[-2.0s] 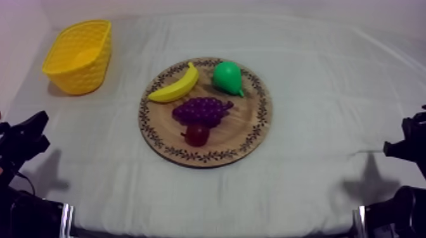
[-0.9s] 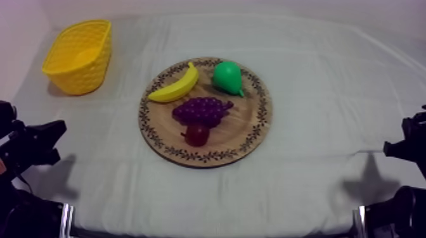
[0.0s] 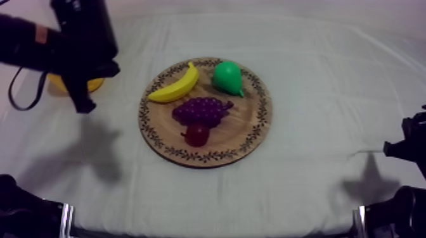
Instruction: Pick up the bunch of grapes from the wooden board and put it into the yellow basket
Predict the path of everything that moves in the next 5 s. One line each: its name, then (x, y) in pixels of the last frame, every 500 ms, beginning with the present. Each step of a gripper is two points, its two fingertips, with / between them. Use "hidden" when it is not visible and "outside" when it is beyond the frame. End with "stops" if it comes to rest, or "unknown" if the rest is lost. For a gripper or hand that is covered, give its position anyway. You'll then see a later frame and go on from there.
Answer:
robot's left gripper: (112, 77)/(112, 77) (170, 62)/(170, 62) (180, 57)/(186, 69) (179, 46)/(193, 84) (180, 64)/(194, 101) (186, 75)/(199, 111) (191, 84)/(204, 121) (196, 90)/(208, 127) (193, 95)/(207, 132) (192, 97)/(206, 129) (194, 101)/(206, 127)

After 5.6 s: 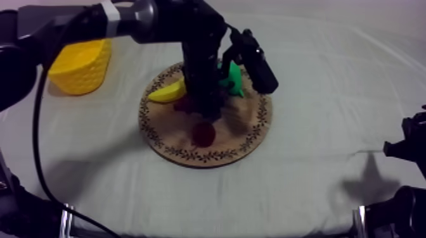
purple bunch of grapes: (202, 103) (180, 77) (158, 51) (136, 25) (85, 18) (69, 23) (72, 34) (80, 46) (87, 55) (89, 54) (90, 53)
small red apple: (203, 134) (197, 132) (191, 130) (185, 128) (192, 127) (195, 125) (194, 126) stops
robot's left gripper: (195, 90)/(207, 116) (191, 70)/(205, 97) (176, 50)/(193, 75) (127, 24)/(147, 40) (74, 17)/(96, 24) (49, 20)/(71, 23) (63, 36)/(85, 38) (68, 48)/(95, 47) (57, 45)/(90, 40) (52, 28)/(74, 25) (36, 40)/(47, 39)

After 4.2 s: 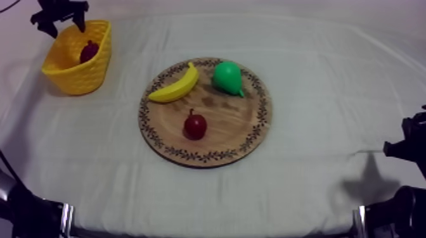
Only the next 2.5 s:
robot's left gripper: (55, 34)/(85, 31) (46, 30)/(64, 27) (33, 50)/(37, 50) (39, 103)/(39, 103) (43, 123)/(43, 123) (43, 120)/(43, 120)

